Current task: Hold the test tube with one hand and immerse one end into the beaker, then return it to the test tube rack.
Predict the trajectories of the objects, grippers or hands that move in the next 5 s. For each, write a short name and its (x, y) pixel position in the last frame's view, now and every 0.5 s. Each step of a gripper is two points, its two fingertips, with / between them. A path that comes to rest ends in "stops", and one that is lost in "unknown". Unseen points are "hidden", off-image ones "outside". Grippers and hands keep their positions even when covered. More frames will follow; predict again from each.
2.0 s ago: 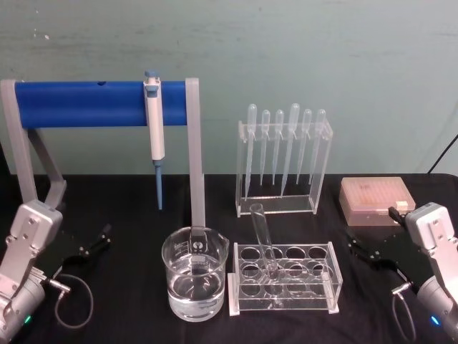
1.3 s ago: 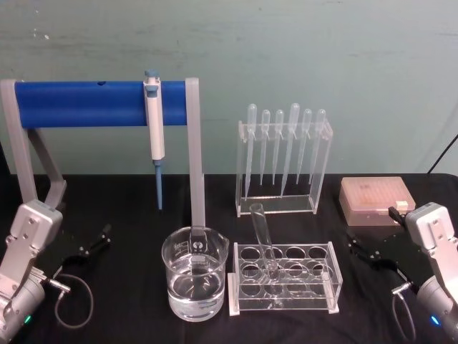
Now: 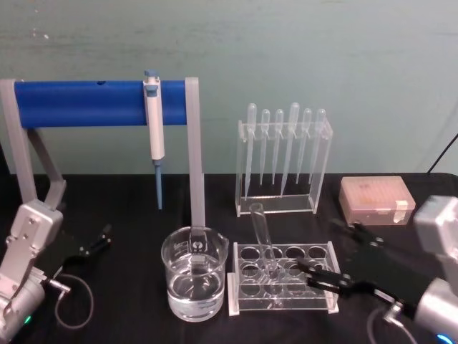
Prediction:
glass test tube: (267, 255) (267, 255) (267, 255) (269, 244) (271, 232) (276, 216) (281, 201) (286, 185) stops
robot's right gripper: (301, 263)/(334, 226) (250, 236)/(279, 205) (240, 239)/(263, 212) (245, 232)/(257, 219) (256, 208)/(263, 200) (274, 157)/(282, 150) stops

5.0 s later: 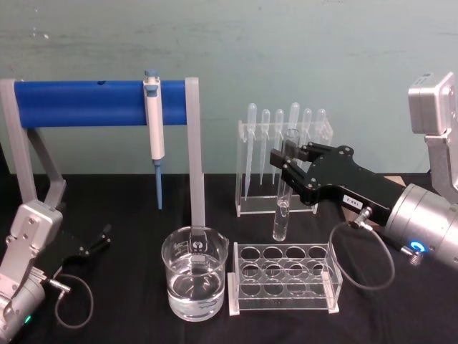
glass test tube: (286, 185) (286, 185) (286, 185) (274, 186) (204, 187) (193, 212) (194, 242) (197, 254) stops
robot's right gripper: (275, 156)/(284, 149) (275, 156)/(284, 149) (275, 156)/(284, 149) (262, 156)/(271, 149) (191, 159)/(199, 151) (178, 185)/(187, 177) (179, 218)/(187, 209) (182, 230)/(190, 221) (184, 226)/(192, 217) stops

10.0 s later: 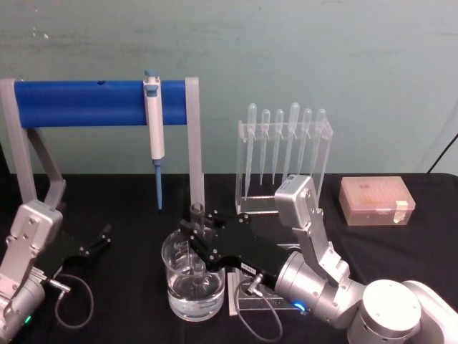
glass test tube: (198, 252) (198, 252) (198, 252) (198, 252) (198, 252) (198, 252) (198, 252) (198, 252) (209, 236) (228, 211) (247, 185)
robot's right gripper: (185, 225)/(193, 216) (185, 225)/(193, 216) (185, 225)/(193, 216) (185, 225)/(193, 216) (185, 225)/(193, 216) (185, 225)/(193, 216) (185, 225)/(193, 216) (185, 225)/(193, 216) (185, 224)/(193, 216) (184, 185)/(192, 176) (232, 144)/(241, 137)

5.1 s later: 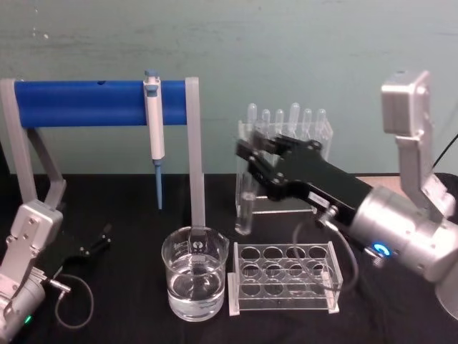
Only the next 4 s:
glass test tube: (250, 180) (280, 210) (280, 222) (276, 231) (272, 244) (268, 253) stops
robot's right gripper: (246, 149)/(256, 142) (275, 185)/(285, 178) (269, 193)/(278, 186) (265, 203)/(274, 196) (258, 220)/(267, 212) (259, 204)/(285, 185) (353, 193)/(403, 172) (367, 225)/(413, 203) (365, 232)/(411, 209)

